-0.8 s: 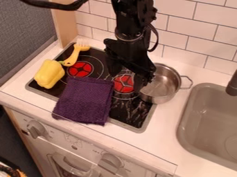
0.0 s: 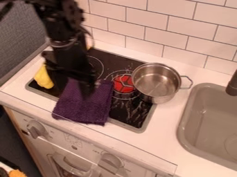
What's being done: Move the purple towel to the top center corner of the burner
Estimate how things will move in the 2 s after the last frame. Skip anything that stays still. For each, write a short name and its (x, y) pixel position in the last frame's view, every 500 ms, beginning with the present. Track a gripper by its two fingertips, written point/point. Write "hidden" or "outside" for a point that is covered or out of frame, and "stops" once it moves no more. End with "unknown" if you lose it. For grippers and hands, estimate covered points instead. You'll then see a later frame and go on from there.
purple towel: (85, 101) (85, 100) (86, 95) (95, 78) (113, 58)
black robot gripper: (61, 88)/(85, 99) (60, 98)/(84, 107) (61, 97)/(86, 106) (73, 78)/(96, 86) (95, 58)/(115, 67)

